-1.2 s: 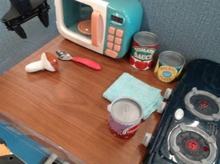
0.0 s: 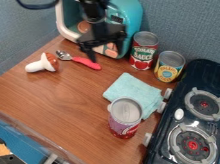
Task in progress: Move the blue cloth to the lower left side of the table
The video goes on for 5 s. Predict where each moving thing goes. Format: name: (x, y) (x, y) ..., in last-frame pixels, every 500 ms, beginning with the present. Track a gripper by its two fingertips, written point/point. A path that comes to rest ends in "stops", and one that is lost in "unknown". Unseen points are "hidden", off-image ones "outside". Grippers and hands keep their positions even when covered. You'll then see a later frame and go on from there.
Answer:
light blue cloth: (134, 96) (134, 96) (134, 96) (133, 96) (121, 92) (102, 89) (70, 95) (52, 95) (34, 92) (24, 88) (19, 86)
black robot gripper: (94, 62)/(120, 54) (115, 80)/(141, 76) (126, 92)/(151, 91) (116, 96)/(139, 96) (102, 94)/(123, 91) (83, 92)/(104, 87) (49, 100)/(72, 93) (30, 100)/(53, 91) (12, 98)/(36, 89) (4, 92)/(25, 84) (0, 89)/(19, 81)

